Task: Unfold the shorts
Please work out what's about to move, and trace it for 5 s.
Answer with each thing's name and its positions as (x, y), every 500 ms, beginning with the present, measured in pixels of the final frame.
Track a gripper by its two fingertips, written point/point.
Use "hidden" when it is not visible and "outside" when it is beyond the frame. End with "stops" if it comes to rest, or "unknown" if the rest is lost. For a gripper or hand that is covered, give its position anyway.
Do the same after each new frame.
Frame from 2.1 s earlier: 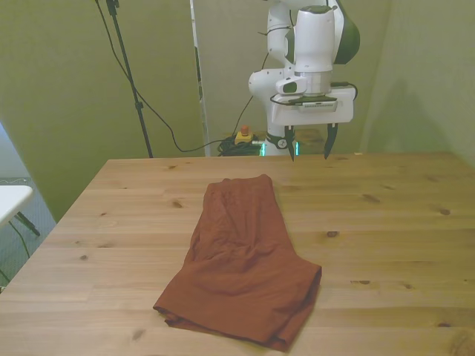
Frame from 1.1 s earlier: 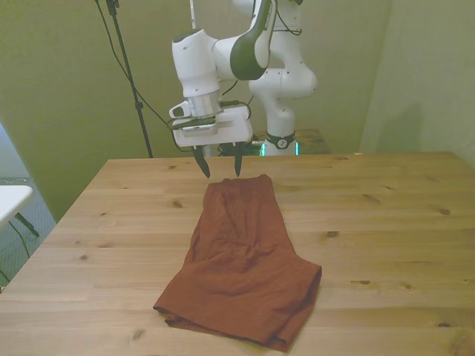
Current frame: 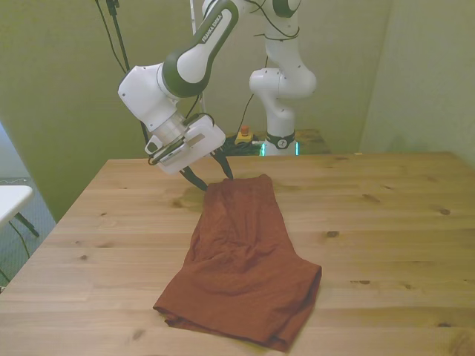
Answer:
rust-brown shorts: (241, 266) (241, 266) (243, 266) (244, 267) (244, 267) (247, 266) (250, 265) (253, 263) (263, 258) (283, 248) (286, 248)
gripper: (208, 188)/(230, 177) (210, 190)/(232, 179) (214, 188)/(228, 182) (217, 186)/(223, 183) (224, 177)/(224, 177) (265, 171)/(265, 171) (297, 170)/(297, 170) (314, 173)/(314, 173) (339, 174)/(339, 174) (358, 172)/(358, 172) (339, 166)/(349, 165)

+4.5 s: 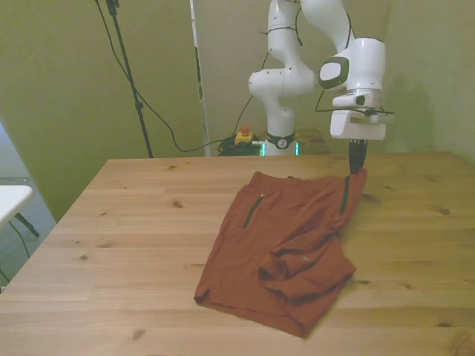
rust-brown shorts: (283, 248) (286, 248) (287, 247) (287, 247) (287, 247) (287, 247) (287, 247) (287, 247) (288, 247) (291, 247) (300, 248)
gripper: (358, 172)/(358, 172) (339, 166)/(349, 165) (240, 176)/(268, 175) (258, 228)/(292, 222) (249, 240)/(277, 230) (260, 254)/(287, 243) (266, 259)/(293, 247) (276, 260)/(293, 252) (283, 254)/(289, 251) (302, 229)/(302, 229) (365, 236)/(365, 236)

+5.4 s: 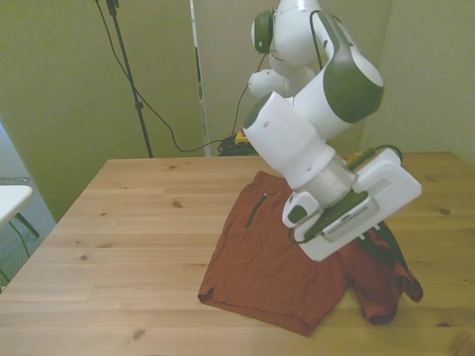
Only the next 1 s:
rust-brown shorts: (307, 248) (318, 252) (318, 252)
gripper: (399, 266)/(399, 266) (447, 277)/(454, 272) (430, 273)/(455, 261)

